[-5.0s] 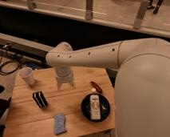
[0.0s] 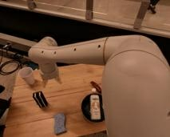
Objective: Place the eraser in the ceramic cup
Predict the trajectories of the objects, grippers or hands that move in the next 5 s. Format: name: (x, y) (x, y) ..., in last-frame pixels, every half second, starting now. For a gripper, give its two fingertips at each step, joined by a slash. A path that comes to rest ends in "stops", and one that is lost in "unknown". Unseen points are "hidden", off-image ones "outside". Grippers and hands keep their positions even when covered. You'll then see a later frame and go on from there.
robot's right gripper: (45, 87)/(62, 83) (43, 88)/(61, 83) (42, 88)/(60, 83) (39, 90)/(56, 84) (36, 92)/(53, 85) (33, 92)/(49, 85) (30, 93)/(46, 86) (31, 94)/(47, 87) (32, 94)/(49, 89) (31, 96)/(47, 90) (30, 101)/(47, 93)

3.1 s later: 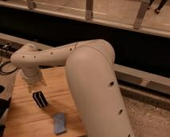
robot's right gripper: (30, 93)/(46, 85) (31, 94)/(48, 88) (32, 95)/(48, 90) (30, 97)/(47, 90) (31, 101)/(47, 93) (28, 100)/(44, 93) (29, 102)/(45, 94) (29, 101)/(45, 94) (31, 101)/(47, 94) (33, 99)/(49, 93) (33, 100)/(50, 94)

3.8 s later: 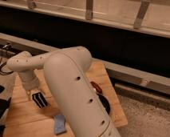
black and white striped eraser: (40, 100) (40, 100) (41, 99) (40, 95) (39, 90) (38, 85) (36, 79) (27, 81) (27, 79) (31, 75) (35, 71)
robot's right gripper: (30, 101)/(46, 94) (32, 100)/(48, 94) (33, 100)/(50, 94) (32, 101)/(48, 95) (37, 100)/(41, 98) (36, 95)/(37, 94) (35, 81)/(37, 80) (27, 80)/(29, 80) (20, 83)/(22, 83) (32, 72)/(34, 71) (53, 57)/(55, 57)

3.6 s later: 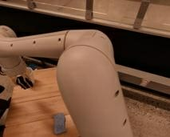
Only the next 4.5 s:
black and white striped eraser: (24, 82) (28, 78) (32, 74) (36, 70) (39, 66) (43, 62) (47, 58) (47, 55) (43, 57) (45, 62)
robot's right gripper: (24, 82)/(26, 82) (21, 83)/(23, 82) (36, 68)/(38, 68) (56, 56)/(58, 56) (57, 56)/(63, 57) (55, 56)/(57, 56) (48, 56)/(57, 56) (40, 56)/(56, 55) (34, 55)/(49, 54) (40, 53)/(42, 53)

